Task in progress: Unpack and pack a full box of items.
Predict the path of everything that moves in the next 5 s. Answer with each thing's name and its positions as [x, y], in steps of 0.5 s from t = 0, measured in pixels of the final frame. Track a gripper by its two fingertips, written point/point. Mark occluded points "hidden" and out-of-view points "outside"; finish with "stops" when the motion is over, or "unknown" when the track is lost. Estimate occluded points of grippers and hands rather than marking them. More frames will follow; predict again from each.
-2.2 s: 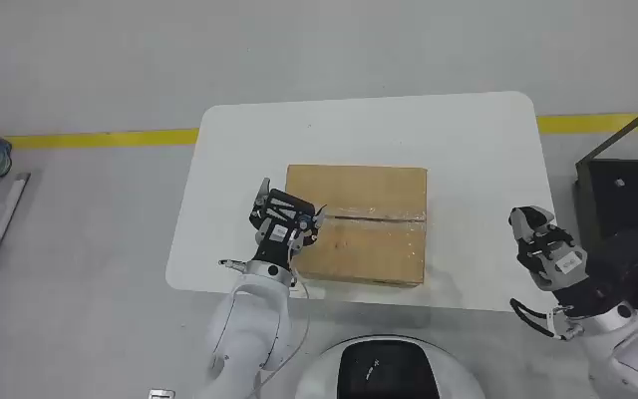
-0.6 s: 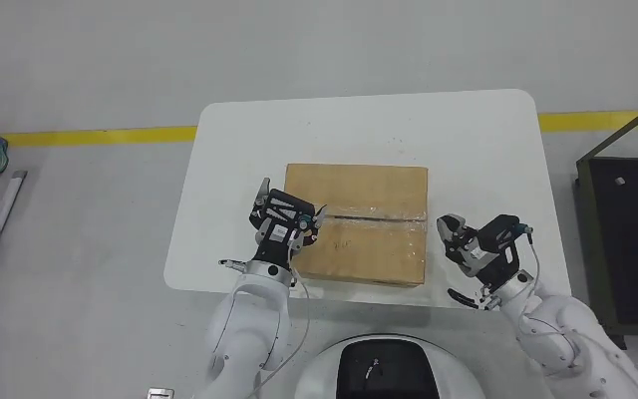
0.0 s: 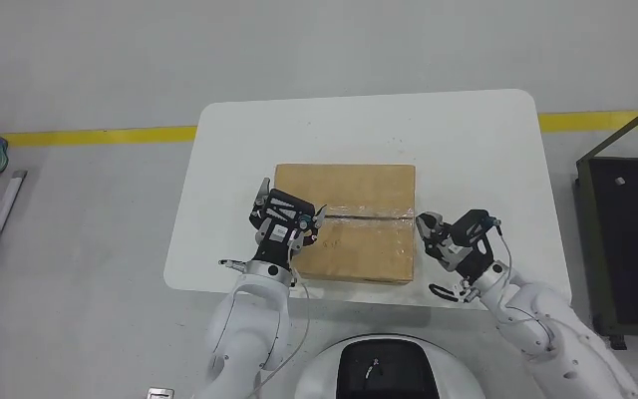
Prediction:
robot's left gripper: [259, 180]/[328, 209] [329, 174]/[387, 223] [367, 180]/[412, 238] [370, 182]/[410, 238] [372, 184]/[402, 228] [382, 200]/[382, 200] [378, 186]/[379, 186] [352, 173]/[353, 173] [329, 169]/[355, 194] [315, 185]/[378, 229] [318, 209]/[377, 249]
robot's right gripper: [416, 217]/[417, 217] [481, 219]/[481, 219] [496, 224]/[496, 224] [495, 228]/[495, 228] [494, 227]/[495, 227] [489, 228]/[489, 228] [489, 222]/[490, 221] [484, 207]/[484, 206] [479, 213]/[479, 213] [480, 216]/[480, 216] [480, 220]/[481, 220]

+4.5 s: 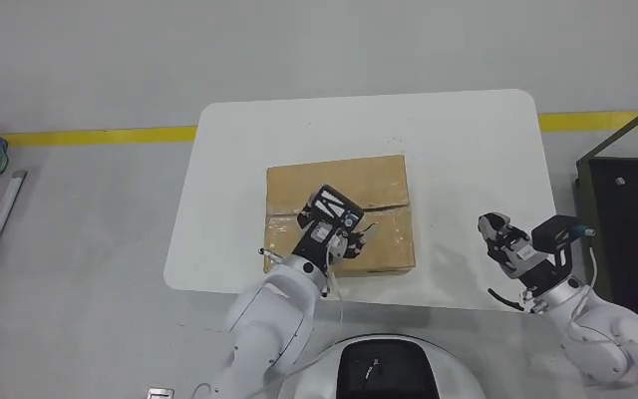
clear packing tape strip: [335, 210] [335, 211] [335, 212] [334, 214] [331, 218] [317, 220] [297, 218] [269, 213] [242, 208] [225, 211] [210, 215]
robot's left gripper: [315, 185]/[378, 229] [318, 209]/[377, 249] [329, 222]/[386, 260] [336, 224]/[377, 252] [349, 233]/[353, 236] [350, 226]/[351, 226] [322, 203]/[322, 204] [267, 183]/[267, 183] [193, 183]/[194, 183] [147, 195]/[148, 196] [112, 202]/[167, 212]

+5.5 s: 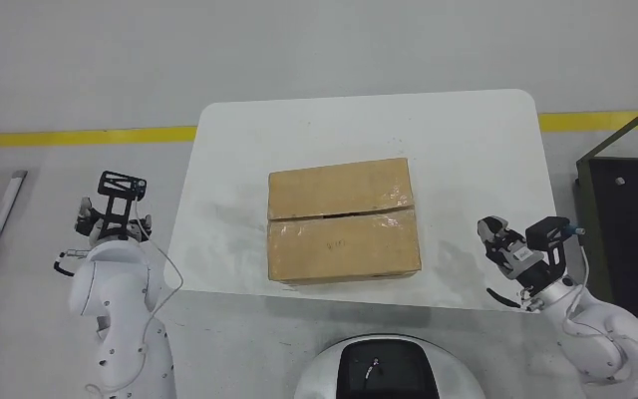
brown cardboard box: [343, 221] [343, 221] [343, 221] [343, 221] [344, 217] [351, 216] [369, 224] [369, 211] [369, 205] stops
clear packing tape strip: [210, 216] [241, 214] [245, 215] [249, 215] [250, 215] [253, 216] [263, 219] stops
robot's left gripper: [74, 206]/[152, 219] [200, 172]/[257, 207] [308, 174]/[344, 225] [324, 172]/[361, 225] [317, 153]/[351, 196] [364, 173]/[365, 174] [385, 158]/[396, 186] [382, 83]/[393, 147] [382, 93]/[389, 152] [382, 83]/[398, 144] [326, 112]/[374, 169]
robot's right gripper: [477, 221]/[480, 220] [478, 221]/[480, 220] [485, 223]/[488, 222] [486, 223]/[489, 222] [491, 224]/[492, 223] [500, 221]/[501, 221] [506, 222]/[507, 222] [511, 225]/[511, 225] [517, 226]/[517, 226] [523, 219]/[524, 219] [511, 235]/[511, 235]

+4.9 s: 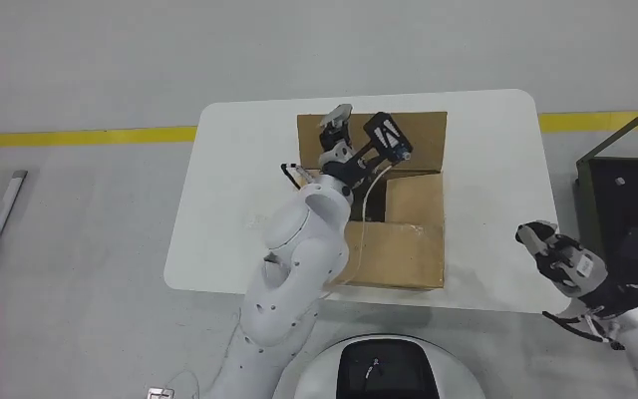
brown cardboard box: [369, 203] [369, 203] [369, 203] [369, 203] [369, 203] [369, 203] [369, 204] [370, 207] [370, 199] [367, 188] [367, 190]
robot's left gripper: [336, 104]/[381, 161] [308, 127]/[357, 180] [308, 127]/[357, 180] [308, 127]/[357, 180] [308, 127]/[357, 180] [308, 127]/[357, 180] [276, 123]/[332, 172] [278, 120]/[333, 170] [280, 105]/[336, 159] [302, 123]/[351, 181] [331, 150]/[365, 215]
robot's right gripper: [518, 225]/[519, 224] [507, 238]/[507, 238] [475, 229]/[475, 228] [452, 222]/[463, 198] [448, 242]/[469, 194] [436, 248]/[444, 209] [425, 251]/[431, 218] [411, 252]/[411, 250] [420, 237]/[420, 237] [425, 234]/[425, 233] [427, 235]/[427, 234]

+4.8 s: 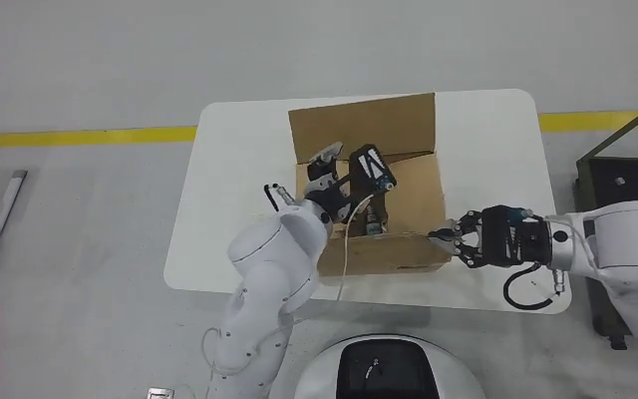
brown cardboard box: [367, 190] [367, 190] [368, 190] [369, 194] [371, 210] [372, 212] [367, 213] [361, 215] [355, 218] [365, 217] [373, 216]
robot's left gripper: [327, 141]/[367, 204] [344, 156]/[373, 222] [367, 167]/[387, 238] [332, 153]/[362, 223] [330, 151]/[356, 218] [331, 155]/[367, 215] [332, 153]/[371, 212] [319, 173]/[361, 224] [304, 183]/[336, 225] [319, 194]/[321, 196] [317, 182]/[318, 182]
robot's right gripper: [426, 234]/[426, 234] [429, 247]/[430, 223] [457, 205]/[457, 204] [424, 249]/[424, 249] [410, 281]/[410, 281] [423, 223]/[423, 222] [448, 204]/[448, 204] [423, 231]/[424, 231] [424, 230]/[424, 230] [428, 222]/[428, 221] [433, 205]/[433, 205]

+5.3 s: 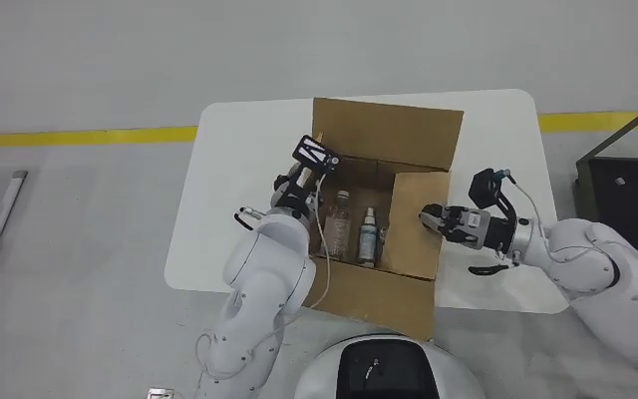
brown cardboard box: [375, 216] [366, 215] [366, 215] [367, 215] [367, 215] [367, 215] [364, 217] [360, 218] [357, 219] [364, 218] [370, 217]
robot's left gripper: [298, 168]/[315, 178] [224, 144]/[287, 179] [208, 163]/[268, 194] [213, 155]/[276, 187] [306, 120]/[368, 173] [375, 171]/[435, 211] [375, 197]/[429, 217] [380, 216]/[422, 215] [397, 217]/[436, 218] [443, 210]/[490, 238] [471, 232]/[522, 264]
robot's right gripper: [419, 215]/[420, 214] [420, 211]/[420, 210] [423, 206]/[423, 205] [440, 190]/[440, 190] [466, 187]/[466, 186] [463, 197]/[464, 197] [446, 208]/[446, 208] [436, 214]/[437, 214] [435, 216]/[435, 216] [469, 193]/[471, 190] [507, 179]/[497, 179]

